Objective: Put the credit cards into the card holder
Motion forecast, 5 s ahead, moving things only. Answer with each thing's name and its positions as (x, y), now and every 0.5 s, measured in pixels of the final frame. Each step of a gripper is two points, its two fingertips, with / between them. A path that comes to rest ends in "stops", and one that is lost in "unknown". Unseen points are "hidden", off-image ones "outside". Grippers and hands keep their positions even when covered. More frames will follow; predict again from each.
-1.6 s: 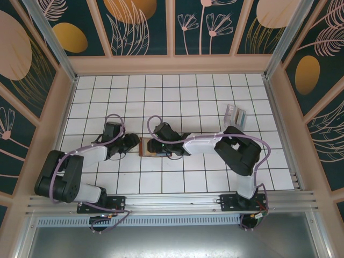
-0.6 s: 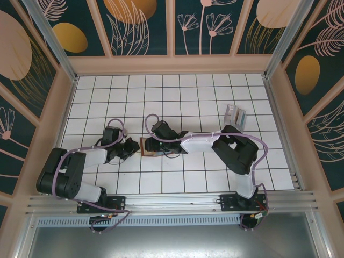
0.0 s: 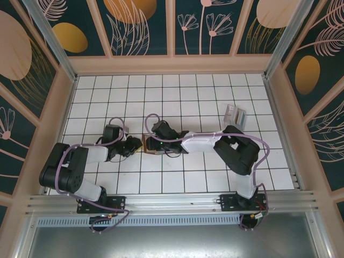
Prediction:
robot's left gripper: (141, 146)/(143, 144) (141, 146)/(145, 143) (131, 141)/(138, 137) (140, 142)/(145, 140) stops
robot's right gripper: (149, 144)/(158, 143) (152, 138)/(163, 137) (162, 145)/(174, 143) (163, 148)/(174, 147) (165, 146)/(175, 145) (164, 148)/(172, 147) (162, 147)/(171, 145) (162, 144)/(172, 142) (156, 144)/(165, 142) (157, 143)/(167, 142) (167, 135)/(178, 136)

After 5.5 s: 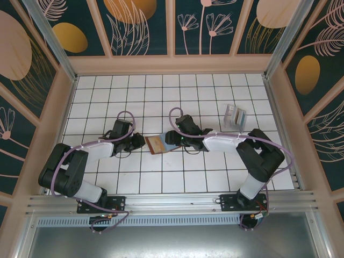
robot's right gripper: (168, 138)/(176, 139) (168, 142)/(176, 143) (167, 144)/(176, 144) (167, 145)/(175, 145) (163, 144)/(169, 144) (167, 144)/(176, 144) (167, 144)/(176, 144) (167, 145)/(176, 145) (166, 144)/(173, 144) (162, 143)/(169, 142) (156, 142)/(162, 142)

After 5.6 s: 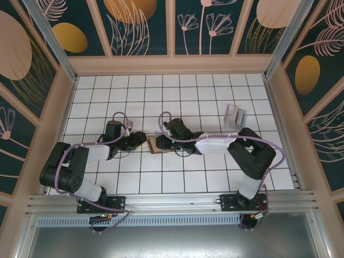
brown card holder with clear sleeves: (165, 143) (169, 142) (172, 142) (173, 141) (174, 141) (175, 140) (175, 140) (175, 140) (176, 141) (178, 141) (179, 141)
gold credit card: (157, 144) (161, 143) (165, 142) (166, 142) (166, 142) hidden hidden hidden hidden hidden hidden
robot's left gripper: (144, 141)/(148, 138) (143, 141)/(148, 138) (143, 142)/(148, 139) (143, 142)/(147, 138) (143, 142)/(147, 139) (144, 142)/(148, 139) (147, 142)/(151, 139) (148, 141)/(152, 138) (148, 141)/(152, 138) (150, 140)/(154, 138) (156, 134)/(163, 131)
robot's right gripper: (157, 142)/(162, 142) (160, 142)/(163, 142) (164, 142)/(168, 142) (165, 142)/(169, 142) (163, 142)/(169, 142) (164, 137)/(172, 137) (168, 139)/(176, 139) (172, 141)/(176, 140) (177, 142)/(177, 142) (181, 142)/(181, 142) (184, 141)/(184, 141)

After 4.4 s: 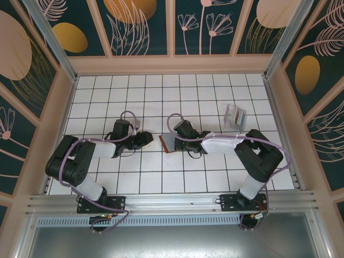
robot's left gripper: (149, 141)/(154, 138) (154, 134)/(161, 131) (159, 138)/(168, 135) (160, 138)/(169, 135) (160, 138)/(169, 136) (160, 138)/(169, 136) (160, 138)/(170, 136) (161, 137)/(170, 136) (161, 137)/(170, 135) (161, 137)/(170, 135) (146, 126)/(162, 125)
robot's right gripper: (180, 142)/(180, 142) (184, 141)/(184, 141) (182, 141)/(182, 141) (183, 142)/(183, 142) (181, 139)/(186, 141) (175, 141)/(186, 138) (176, 142)/(185, 138) (179, 142)/(186, 139) (186, 137)/(190, 136) (191, 134)/(201, 134) (217, 99)/(235, 106)

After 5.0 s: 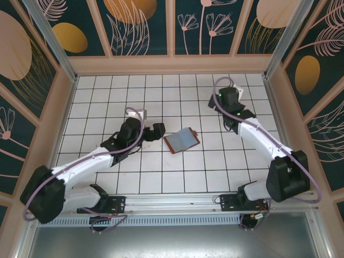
gold credit card: hidden hidden hidden hidden hidden hidden hidden hidden (191, 133) (188, 137) (183, 141)
white card stand with cards: hidden (235, 118) (235, 118) (235, 118) (235, 118) (238, 119) (240, 121) stops
robot's left gripper: (146, 126)/(162, 125) (144, 135)/(160, 135) (144, 134)/(161, 135) (144, 133)/(161, 134) (144, 133)/(161, 134) (144, 132)/(161, 133) (145, 134)/(162, 135) (147, 135)/(164, 136) (149, 139)/(166, 139) (149, 143)/(165, 142) (148, 143)/(165, 141)
robot's right gripper: (216, 99)/(234, 106) (230, 109)/(246, 114) (235, 111)/(248, 115) (231, 109)/(245, 114) (235, 112)/(247, 116) (239, 114)/(246, 116) (241, 113)/(243, 114) (240, 111)/(240, 111) (202, 118)/(202, 118) (190, 133)/(190, 133) (186, 136)/(186, 136)

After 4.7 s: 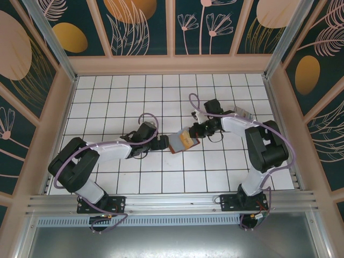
brown card holder with clear sleeves: (182, 140) (177, 143) (176, 144) stops
gold credit card: (187, 139) (181, 141) (179, 142) (179, 142) (178, 142) (177, 143) (176, 144) (175, 144) (174, 143) (170, 144) (167, 147)
robot's left gripper: (149, 143)/(165, 141) (148, 143)/(165, 141) (147, 142)/(162, 141) (149, 150)/(158, 148) (154, 152)/(159, 151) stops
robot's right gripper: (189, 136)/(189, 136) (184, 138)/(184, 138) (182, 139)/(182, 139) (182, 138)/(182, 138) (181, 137)/(182, 137) (181, 137)/(181, 137) (180, 139)/(180, 139) (179, 140)/(179, 140) (176, 138)/(176, 138) (174, 141)/(174, 141) (170, 143)/(171, 143)

